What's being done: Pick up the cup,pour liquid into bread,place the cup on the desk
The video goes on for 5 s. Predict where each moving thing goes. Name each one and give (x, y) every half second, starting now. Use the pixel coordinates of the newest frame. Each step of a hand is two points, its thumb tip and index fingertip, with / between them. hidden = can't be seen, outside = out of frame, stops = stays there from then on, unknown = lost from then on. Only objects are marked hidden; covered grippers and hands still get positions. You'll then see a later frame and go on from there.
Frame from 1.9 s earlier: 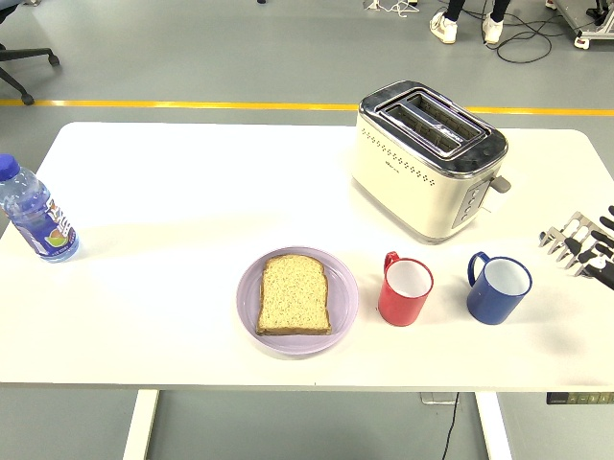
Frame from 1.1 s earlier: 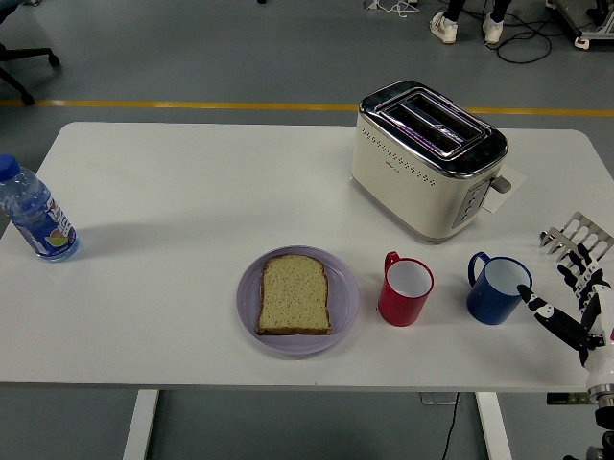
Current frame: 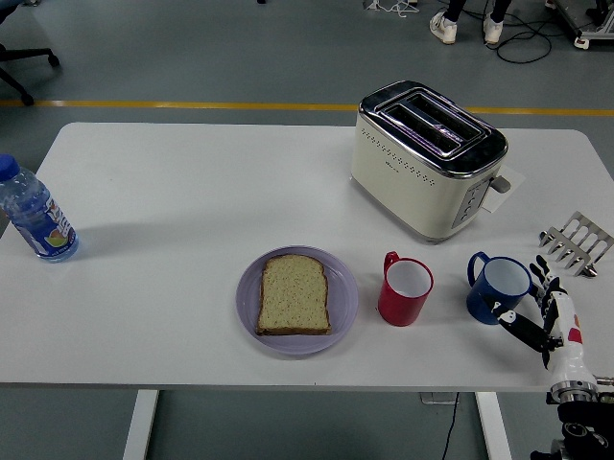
blue mug: (498, 289) (498, 289) (498, 289) (499, 289) (499, 288) (501, 286) (506, 283) (518, 269) (528, 241) (491, 219) (427, 216)
black and white robot hand: (484, 297)/(538, 257) (475, 292)/(528, 255) (471, 291)/(524, 256) (469, 287)/(517, 253) (468, 284)/(511, 252) (471, 282)/(509, 255) (477, 278)/(513, 255) (489, 265)/(527, 241) (498, 241)/(537, 213) (460, 227)/(499, 186) (400, 239)/(426, 180)

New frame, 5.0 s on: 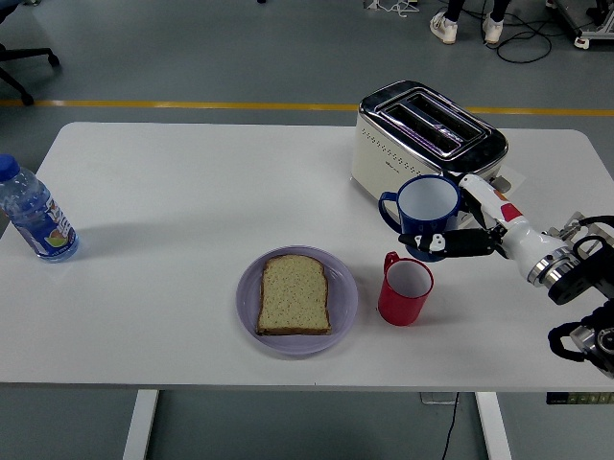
blue mug: (427, 216) (381, 196) (349, 200) (340, 205) (348, 199) (358, 195) (388, 182) (445, 173) (491, 193) (520, 220) (536, 245)
black and white robot hand: (400, 239)/(426, 180) (358, 228)/(370, 168) (336, 233)/(330, 177) (336, 236)/(317, 184) (347, 229)/(324, 177) (353, 223)/(337, 170) (367, 208)/(378, 150) (411, 193)/(450, 139) (455, 202)/(498, 159) (485, 225)/(529, 189) (503, 247)/(546, 216)

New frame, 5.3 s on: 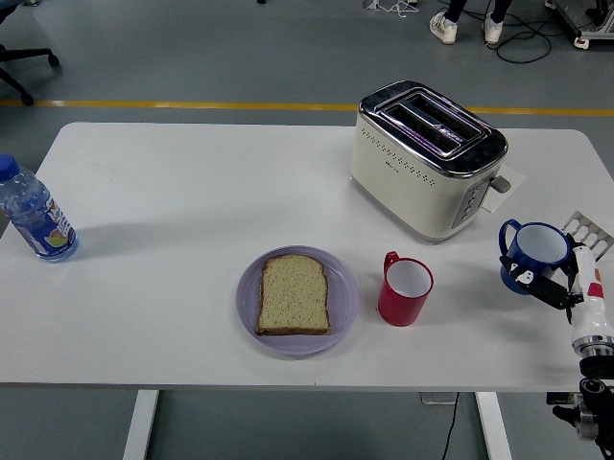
blue mug: (533, 258) (534, 268) (528, 276) (523, 280) (520, 282) (518, 284) stops
black and white robot hand: (501, 259)/(544, 229) (502, 267)/(546, 241) (497, 275)/(539, 248) (491, 279)/(531, 250) (487, 281)/(525, 247) (486, 283)/(534, 243) (485, 278)/(539, 236) (497, 252)/(553, 208) (563, 226)/(587, 163) (611, 221)/(607, 149) (611, 241)/(600, 181)

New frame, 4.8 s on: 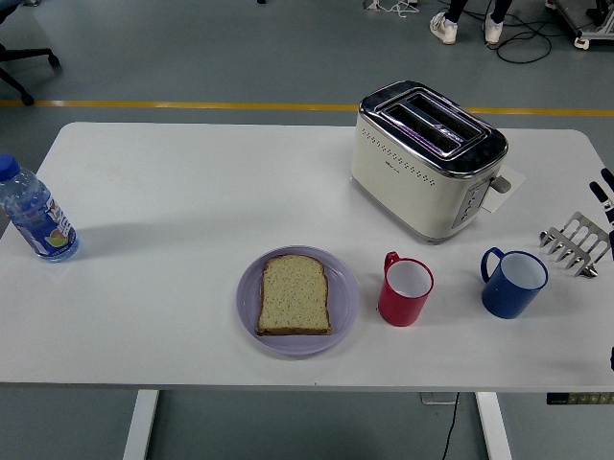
black and white robot hand: (612, 233)/(603, 171) (610, 254)/(595, 197) (609, 256)/(594, 199) (612, 259)/(599, 200) (612, 258)/(603, 200) (612, 259)/(605, 201) (612, 258)/(606, 199) (612, 257)/(606, 198) (612, 257)/(605, 198) (612, 260)/(605, 202) (612, 263)/(605, 206)

